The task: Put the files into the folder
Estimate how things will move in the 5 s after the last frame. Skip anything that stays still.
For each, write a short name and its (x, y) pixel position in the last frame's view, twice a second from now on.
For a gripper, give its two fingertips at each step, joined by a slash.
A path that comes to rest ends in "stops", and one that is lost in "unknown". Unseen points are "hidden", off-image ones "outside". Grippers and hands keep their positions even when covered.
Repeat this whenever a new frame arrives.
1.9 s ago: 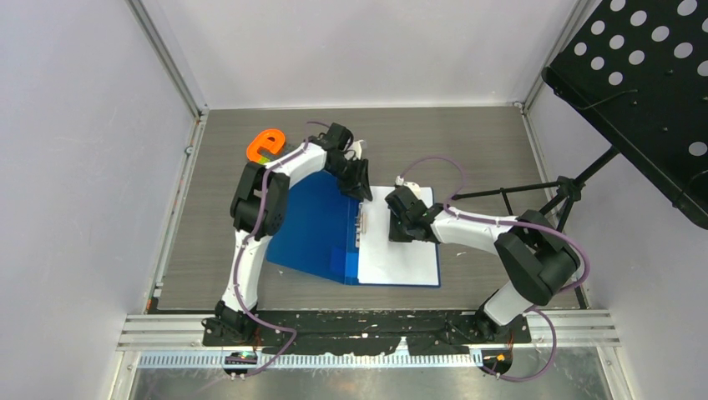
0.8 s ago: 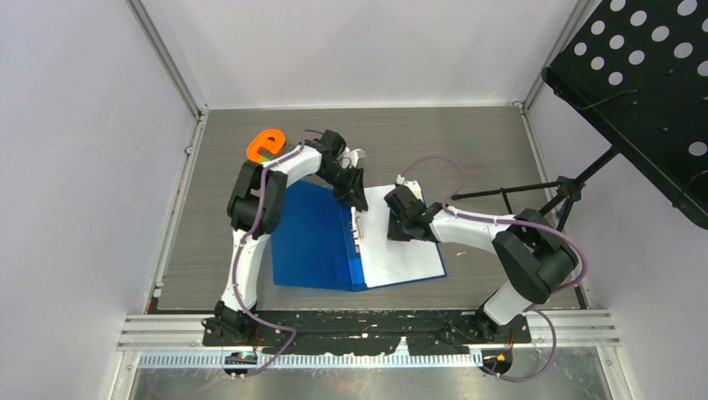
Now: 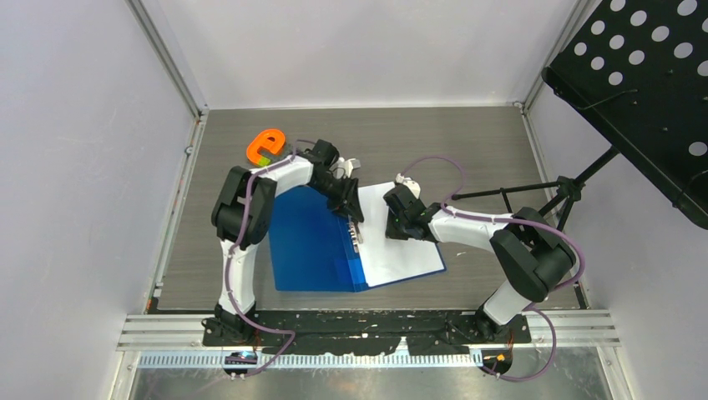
robot's left gripper: (359, 221)/(364, 220) (360, 226)/(365, 225) (357, 227)/(363, 228) (355, 214)/(361, 214) (340, 207)/(348, 207) (344, 210)/(352, 210) (347, 214)/(354, 214) stops
robot's right gripper: (387, 233)/(389, 233) (387, 233)/(389, 233) (387, 234)/(389, 234) (384, 229)/(386, 230) (367, 224)/(372, 224) (348, 217)/(356, 215) (346, 223)/(354, 221) (347, 221)/(354, 219) (346, 223)/(353, 221) (349, 232)/(353, 231) (355, 236)/(357, 236)

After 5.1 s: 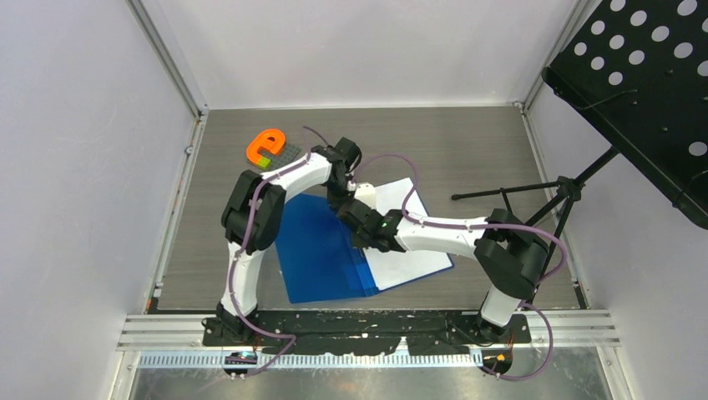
robot's left gripper: (345, 215)/(351, 215) (343, 212)/(348, 212) (340, 218)/(346, 218) (345, 225)/(356, 222) (351, 230)/(360, 227) (359, 236)/(364, 234) (356, 238)/(364, 236) (359, 237)/(367, 235) stops
robot's right gripper: (356, 237)/(357, 237) (355, 241)/(358, 240) (356, 248)/(361, 247) (360, 251)/(365, 249) (362, 251)/(366, 250) (365, 252)/(368, 251) (367, 252)/(370, 251) (367, 252)/(370, 251) (362, 247)/(364, 246) (361, 247)/(364, 246) (358, 238)/(363, 236)

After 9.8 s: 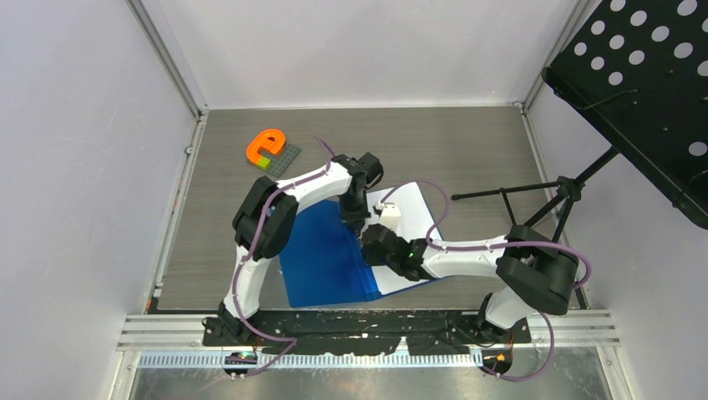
blue folder: (361, 245) (360, 247) (359, 248) (358, 247) (358, 245) (358, 244) (358, 243) (358, 240) (356, 232) stops

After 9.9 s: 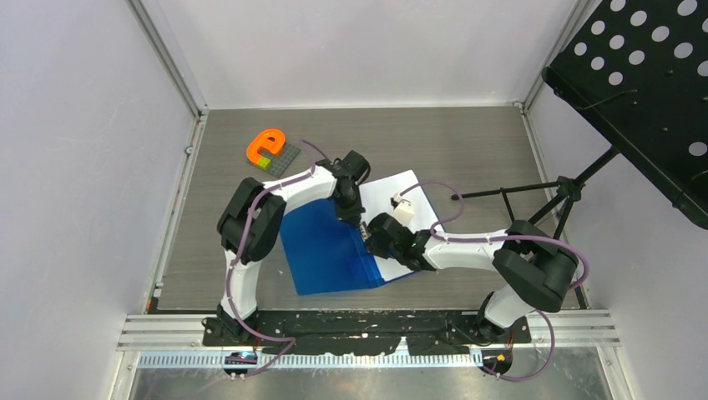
blue folder: (360, 235) (356, 230) (359, 233) (359, 231) (354, 224) stops
robot's left gripper: (356, 225)/(357, 225) (355, 223)/(355, 223) (356, 222)/(356, 222) (358, 224)/(358, 224) (358, 219)/(358, 219) (350, 225)/(363, 223) (352, 229)/(356, 228) (358, 230)/(358, 230) (357, 229)/(359, 229) (342, 205)/(358, 205) (251, 175)/(275, 161)
robot's right gripper: (370, 244)/(371, 244) (367, 243)/(368, 244) (370, 241)/(371, 241) (376, 245)/(377, 245) (363, 241)/(364, 242) (361, 240)/(362, 240) (361, 240)/(361, 240) (361, 237)/(364, 238) (385, 245)/(397, 247) (395, 241)/(406, 243) (392, 225)/(402, 226)

